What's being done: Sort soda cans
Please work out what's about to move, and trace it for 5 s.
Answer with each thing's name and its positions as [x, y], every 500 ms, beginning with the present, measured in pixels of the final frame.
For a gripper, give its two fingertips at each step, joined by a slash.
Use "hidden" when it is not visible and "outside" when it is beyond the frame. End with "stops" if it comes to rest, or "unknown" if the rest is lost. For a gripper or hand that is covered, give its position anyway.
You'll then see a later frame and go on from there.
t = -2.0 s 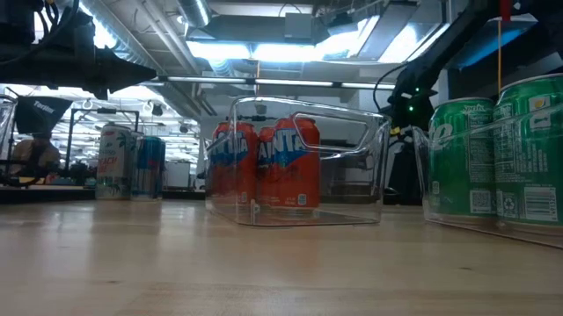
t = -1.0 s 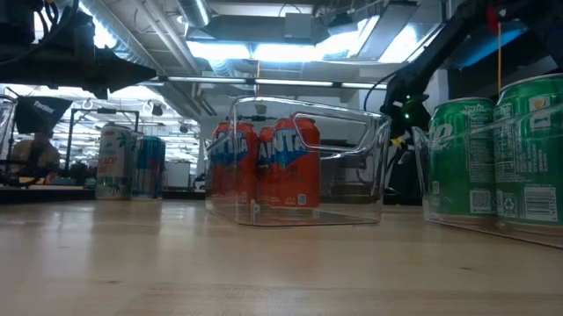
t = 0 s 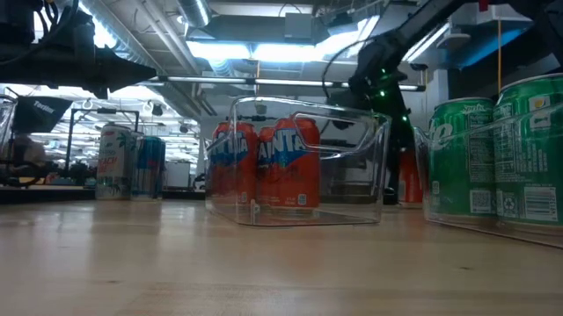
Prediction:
red Coca-Cola can: [411, 178] [380, 132] [355, 87] [339, 68] [327, 126] [332, 148] [332, 154] [332, 161] stops
robot's left gripper: [153, 74]/[153, 74] [153, 74]/[153, 74] [153, 75]/[153, 75] [153, 77]/[153, 77] [153, 78]/[153, 78] [153, 78]/[153, 78] [153, 78]/[153, 78] [153, 78]/[153, 78] [153, 78]/[153, 78] [144, 44]/[144, 44] [149, 19]/[149, 19]
robot's right gripper: [410, 180]/[388, 177] [373, 139]/[348, 134] [361, 88]/[328, 79] [327, 77]/[287, 57] [332, 144]/[287, 134] [333, 158]/[284, 149] [340, 161]/[279, 150] [335, 99]/[268, 84] [331, 60]/[272, 29] [338, 81]/[318, 32] [344, 72]/[329, 23]

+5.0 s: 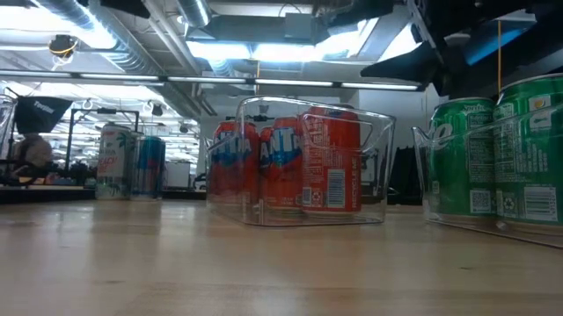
robot's left gripper: [149, 19]/[149, 19] [160, 63]/[160, 63] [150, 99]/[159, 99] [147, 114]/[158, 117] [145, 112]/[158, 116] [145, 117]/[162, 122] [142, 132]/[162, 139] [139, 137]/[160, 145] [143, 142]/[166, 148] [139, 156]/[159, 163] [143, 158]/[155, 163]
robot's right gripper: [344, 72]/[329, 23] [332, 69]/[331, 20] [335, 64]/[333, 7] [336, 67]/[333, 8] [337, 72]/[333, 13] stops

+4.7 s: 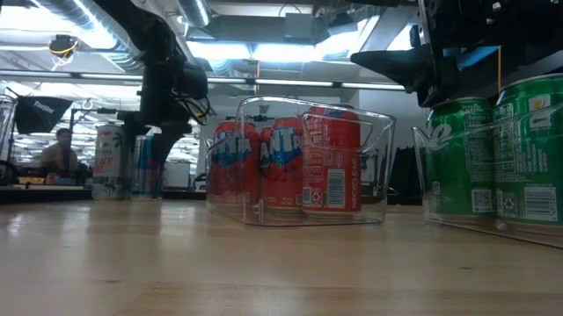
slim light-blue can: [147, 168] [144, 167] [149, 120] [118, 60] hidden hidden hidden hidden hidden hidden hidden
robot's left gripper: [139, 156]/[157, 163] [144, 157]/[154, 162] [147, 115]/[155, 116] [128, 63]/[132, 50] [36, 5]/outside outside outside outside outside [59, 69]/[63, 56] [152, 87]/[166, 81]

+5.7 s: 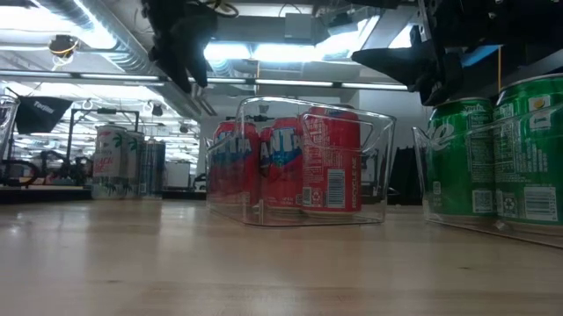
white can with palm trees: [110, 162] [110, 162] [110, 162] [110, 162] [110, 162] [110, 162] [110, 162] [110, 162] [112, 163] [114, 163] [117, 152]
robot's left gripper: [187, 91]/[200, 87] [177, 98]/[199, 95] [159, 100]/[181, 105] [125, 104]/[152, 112] [110, 111]/[132, 127] [107, 112]/[128, 129] [104, 117]/[125, 137] [104, 130]/[125, 148] [114, 148]/[136, 161] [112, 153]/[126, 162] [118, 141]/[131, 147]

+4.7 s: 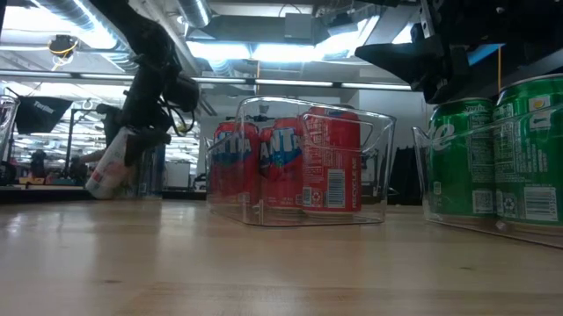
white can with palm trees: [114, 163] [127, 137] [144, 63] hidden hidden hidden hidden hidden hidden hidden hidden
robot's left gripper: [111, 153]/[124, 162] [124, 125]/[137, 129] [139, 69]/[147, 55] outside outside outside outside outside outside outside [99, 9]/outside

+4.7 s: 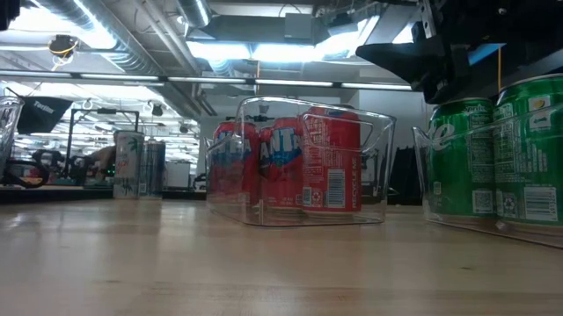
robot's left gripper: outside [143, 9]/outside [153, 15]/outside [160, 15]/[188, 3] [166, 23]/[193, 16] [174, 28]/[198, 30] [167, 83]/[181, 99] [161, 112]/[169, 127] [155, 128]/[161, 142] [151, 141]/[155, 153] [151, 150]/[155, 160]

